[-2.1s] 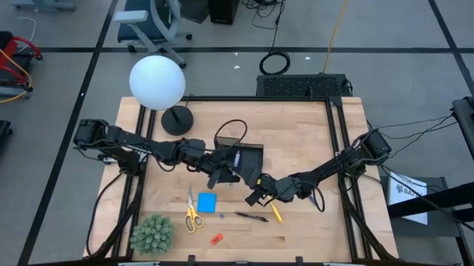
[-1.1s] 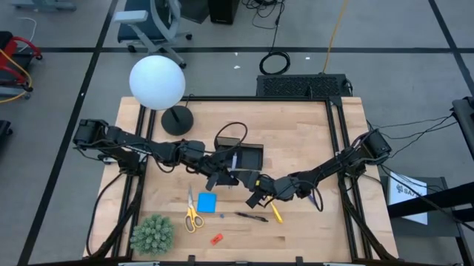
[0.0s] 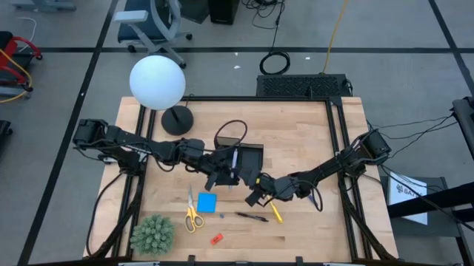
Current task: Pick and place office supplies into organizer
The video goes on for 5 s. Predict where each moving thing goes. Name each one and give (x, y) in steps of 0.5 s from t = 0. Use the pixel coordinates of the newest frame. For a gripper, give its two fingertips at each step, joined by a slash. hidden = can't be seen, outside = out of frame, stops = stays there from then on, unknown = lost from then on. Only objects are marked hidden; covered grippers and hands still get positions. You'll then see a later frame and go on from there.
lavender pen: (233, 168) (235, 166) (236, 165) (237, 163) (237, 162) (233, 160) (237, 155) (241, 151) (241, 149) (240, 146) (239, 145)
robot's left gripper: (239, 178)/(238, 182) (240, 172)/(238, 180) (236, 171)/(233, 180) (232, 169)/(228, 178) (219, 146)/(218, 158) (217, 139)/(218, 152) (213, 134)/(215, 147) (210, 132)/(212, 144) stops
robot's right gripper: (232, 171)/(231, 170) (232, 170)/(232, 169) (235, 166)/(235, 165) (236, 164)/(236, 164) (237, 162)/(237, 162) (231, 160)/(232, 158) (234, 152)/(234, 151) (243, 138)/(243, 136) (240, 138)/(240, 136) (238, 136)/(238, 135) (237, 135)/(237, 134)

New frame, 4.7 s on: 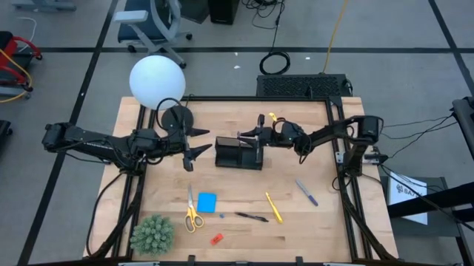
lavender pen: (239, 146) (239, 145) (237, 145) (229, 147) stops
robot's right gripper: (237, 136)/(237, 134) (237, 136)/(237, 135) (237, 137)/(237, 134) (237, 137)/(237, 133) (237, 136)/(237, 132) (242, 146)/(242, 141) (254, 144)/(255, 139) (268, 138)/(270, 134) (274, 147)/(276, 142) (290, 163)/(292, 159) (306, 181)/(308, 179)

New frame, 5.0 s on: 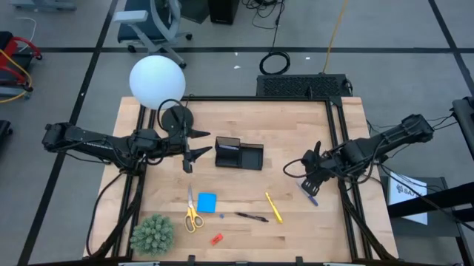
robot's right gripper: (306, 181)/(308, 179) (306, 189)/(307, 187) (308, 189)/(310, 187) (310, 196)/(312, 194) (310, 194)/(312, 192) (309, 198)/(311, 196) (310, 198)/(312, 197) (312, 197)/(314, 196) (312, 198)/(314, 196) (312, 198)/(313, 197) (305, 194)/(306, 193)

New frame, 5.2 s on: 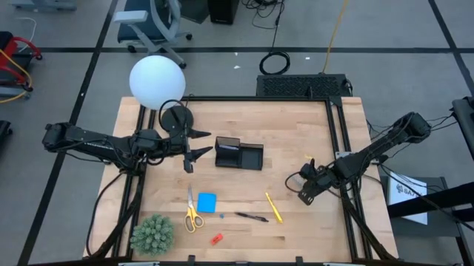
white pen with blue cap: (301, 188) (278, 180) (266, 161) (256, 154) (246, 158) (239, 161) (238, 157) (232, 157) stops
robot's left gripper: (211, 134)/(213, 147) (211, 134)/(213, 147) (211, 135)/(213, 147) (232, 141)/(232, 154) (233, 138)/(234, 150) (238, 140)/(238, 153) (236, 143)/(236, 156) (234, 141)/(234, 154) (228, 137)/(230, 149) stops
robot's right gripper: (302, 191)/(303, 190) (278, 182)/(279, 181) (264, 161)/(264, 159) (254, 155)/(254, 154) (248, 153)/(248, 151) (248, 153)/(248, 153) (249, 152)/(249, 152) (245, 155)/(246, 150) (243, 155)/(245, 147) (241, 156)/(242, 148) (238, 158)/(239, 151)

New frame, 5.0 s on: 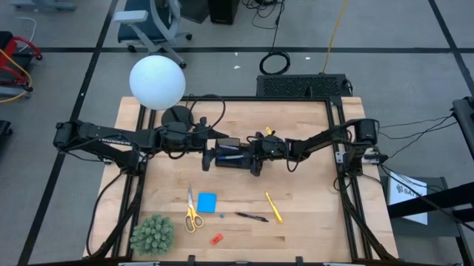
robot's left gripper: (228, 137)/(230, 149) (228, 137)/(230, 149) (228, 137)/(230, 149) (228, 137)/(230, 149) (228, 137)/(230, 149) (228, 137)/(230, 149) (228, 137)/(230, 149) (225, 134)/(226, 147) (217, 134)/(219, 146) (215, 131)/(218, 143) (215, 129)/(217, 142)
robot's right gripper: (238, 158)/(239, 151) (237, 159)/(238, 153) (237, 157)/(237, 154) (237, 157)/(237, 155) (237, 157)/(237, 155) (237, 159)/(237, 157) (238, 156)/(238, 155) (239, 153)/(239, 152) (239, 153)/(239, 151) (241, 151)/(241, 149) (241, 148)/(241, 146)

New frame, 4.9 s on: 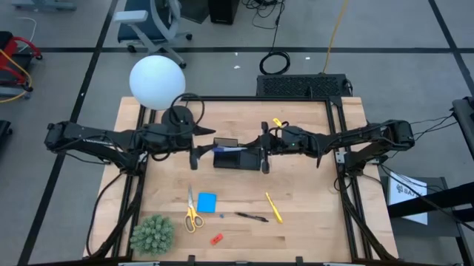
white pen with blue cap: (230, 149) (233, 144) (245, 139) (251, 136) (250, 136) (249, 135) (247, 135) (245, 136) (240, 137) stops
robot's left gripper: (216, 131)/(218, 144) (203, 124)/(206, 136) (193, 122)/(195, 134) (201, 126)/(201, 140) (208, 129)/(209, 143) (208, 127)/(208, 142) (225, 128)/(225, 143) (229, 126)/(227, 142) (239, 127)/(238, 143) (240, 130)/(239, 138) (239, 131)/(239, 133)
robot's right gripper: (241, 149)/(241, 147) (244, 144)/(244, 143) (259, 139)/(259, 138) (264, 139)/(264, 137) (261, 140)/(261, 138) (261, 139)/(261, 137) (258, 139)/(258, 137) (257, 139)/(257, 137) (252, 139)/(252, 137) (251, 140)/(251, 138) (248, 143)/(248, 138)

